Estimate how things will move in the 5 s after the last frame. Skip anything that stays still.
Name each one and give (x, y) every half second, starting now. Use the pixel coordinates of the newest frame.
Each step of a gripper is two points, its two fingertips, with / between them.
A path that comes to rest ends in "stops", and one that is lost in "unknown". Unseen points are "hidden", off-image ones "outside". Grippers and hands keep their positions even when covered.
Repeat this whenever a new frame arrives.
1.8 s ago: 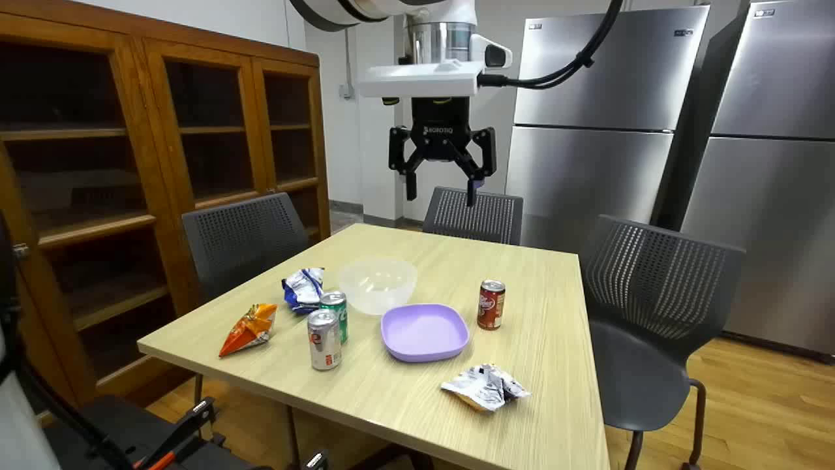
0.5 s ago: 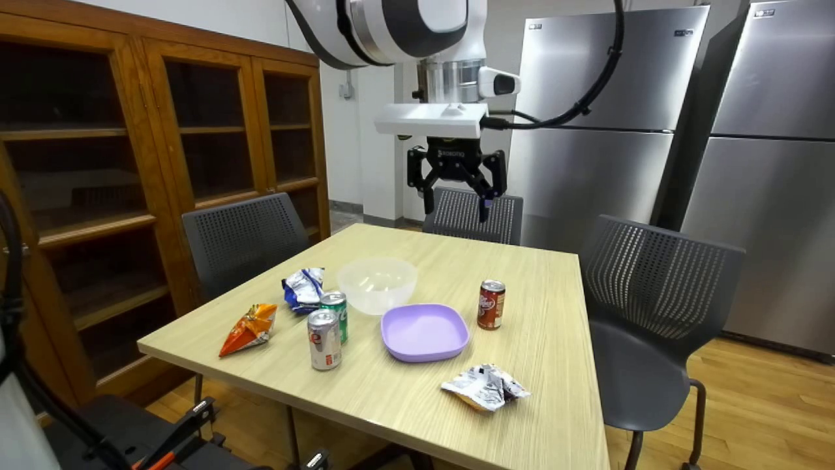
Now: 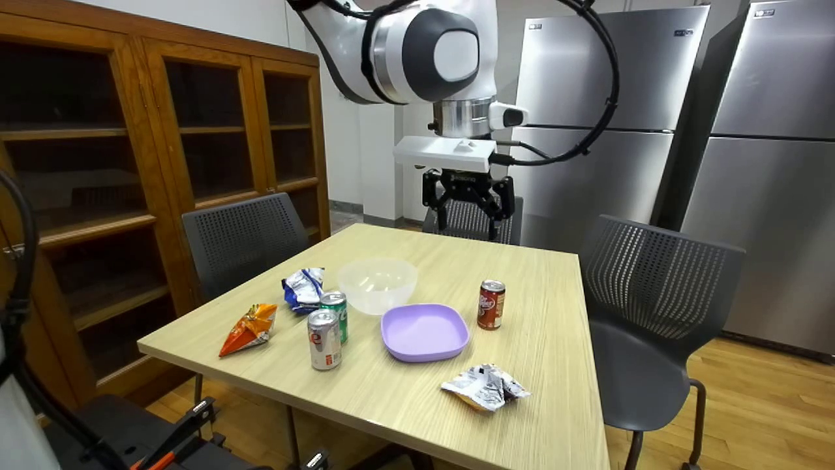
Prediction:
red soda can: (491, 304) (491, 304) (491, 304) (491, 304) (491, 304) (491, 304) (491, 304) (489, 301) (480, 287) (466, 281) (447, 291)
gripper: (493, 239)/(445, 231) (503, 251)/(459, 243) (509, 264)/(469, 256) (510, 279)/(473, 270) (511, 287)/(475, 278) (511, 296)/(476, 286) (508, 300)/(479, 292) (504, 295)/(481, 289) (503, 272)/(479, 266) (482, 276)/(458, 270) (459, 288)/(435, 282)

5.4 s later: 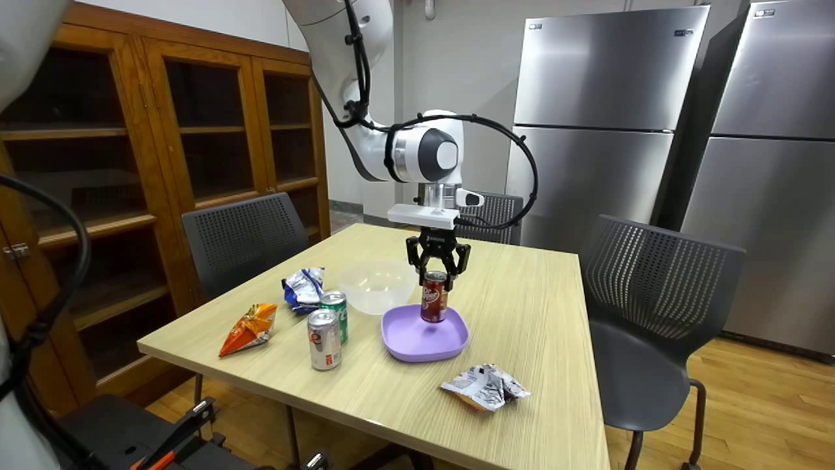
gripper: (449, 291)/(424, 286) (445, 293)/(421, 289) (447, 295)/(423, 290) (449, 295)/(426, 291) (454, 295)/(426, 290) (460, 280)/(425, 274) (448, 280)/(410, 273) (421, 280)/(380, 273) (371, 279)/(328, 274) (342, 277)/(298, 275) (337, 283)/(294, 283)

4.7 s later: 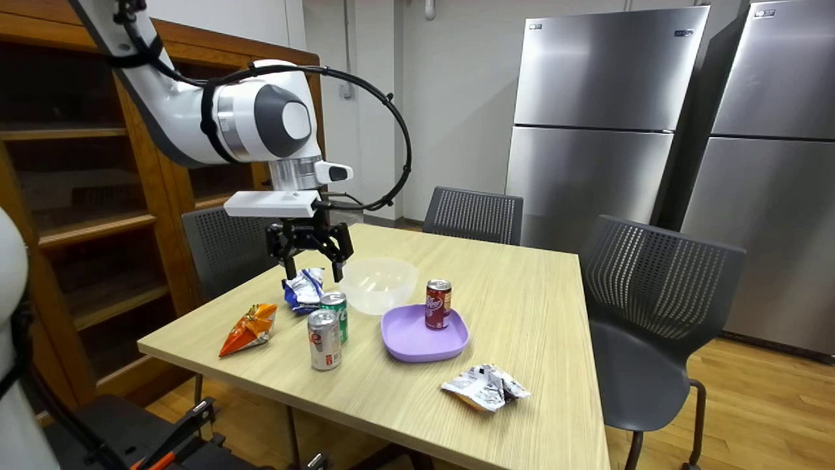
green soda can: (334, 319) (334, 319) (334, 319) (334, 319) (334, 319) (334, 317) (341, 305) (356, 296) (376, 298) (400, 299) (421, 302)
gripper: (338, 279)/(294, 278) (337, 287)/(295, 287) (340, 298)/(300, 298) (350, 300)/(312, 299) (350, 306)/(319, 305) (347, 305)/(323, 304) (353, 294)/(329, 293) (369, 285)/(346, 283) (390, 290)/(368, 285) (414, 291)/(392, 285) (436, 294)/(413, 288)

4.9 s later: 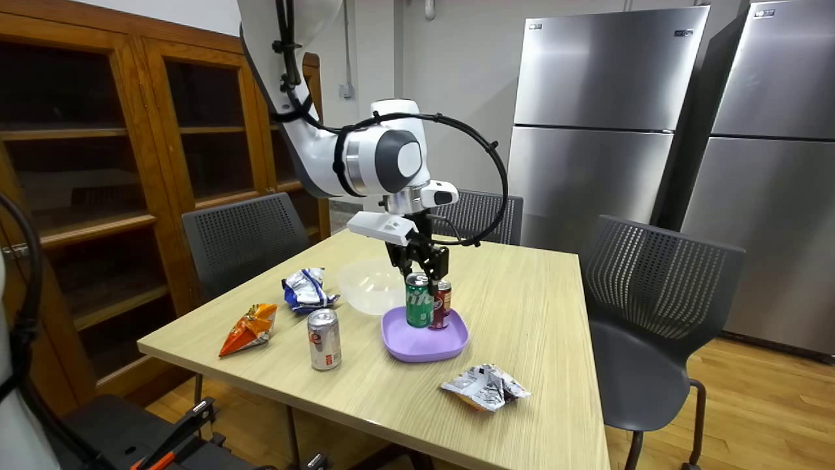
green soda can: (419, 300) (436, 310) (444, 317) stops
gripper: (434, 293)/(411, 286) (452, 302)/(428, 296) (459, 309)/(435, 303) (464, 308)/(435, 300) (469, 293)/(433, 285) (474, 286)/(435, 280) (497, 302)/(449, 299) (517, 323)/(464, 326) (516, 326)/(463, 329) (503, 345)/(452, 349) (505, 358)/(455, 364)

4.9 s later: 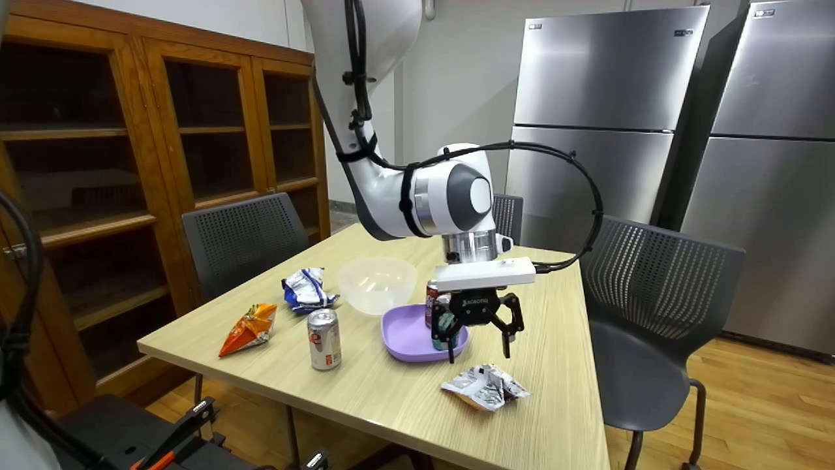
white snack bag: (484, 388) (484, 388) (484, 388) (491, 388) (499, 385) (498, 363) (494, 328) (489, 292) (462, 269) (423, 252) (385, 244)
gripper: (504, 357)/(454, 363) (512, 365)/(464, 372) (516, 374)/(476, 381) (506, 384)/(493, 386) (502, 385)/(502, 385) (512, 362)/(512, 362) (516, 324)/(516, 324) (503, 290)/(502, 290) (472, 266)/(471, 266) (430, 249)/(430, 249) (386, 240)/(386, 240)

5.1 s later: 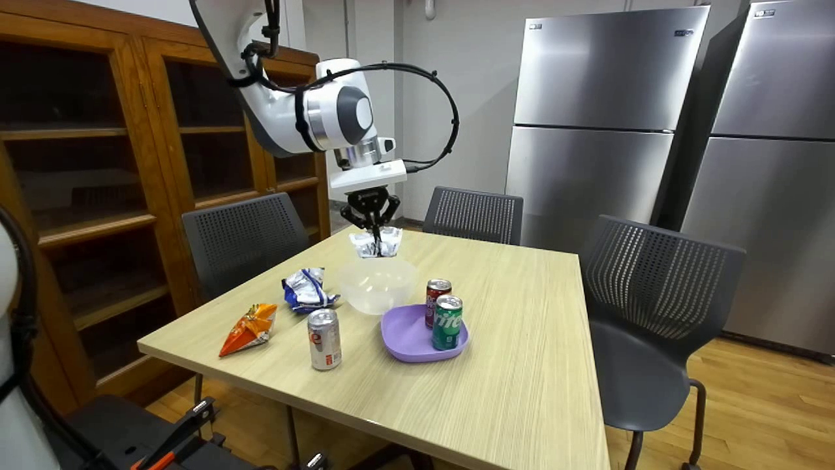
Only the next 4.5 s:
white snack bag: (376, 243) (370, 258) (373, 270) (376, 282) (378, 287) stops
gripper: (379, 241)/(378, 241) (370, 255)/(370, 255) (373, 269)/(373, 269) (377, 280)/(377, 280) (380, 287)/(380, 288) (386, 287)/(374, 289) (389, 270)/(358, 276) (371, 258)/(335, 266) (342, 260)/(305, 270) (325, 261)/(288, 273)

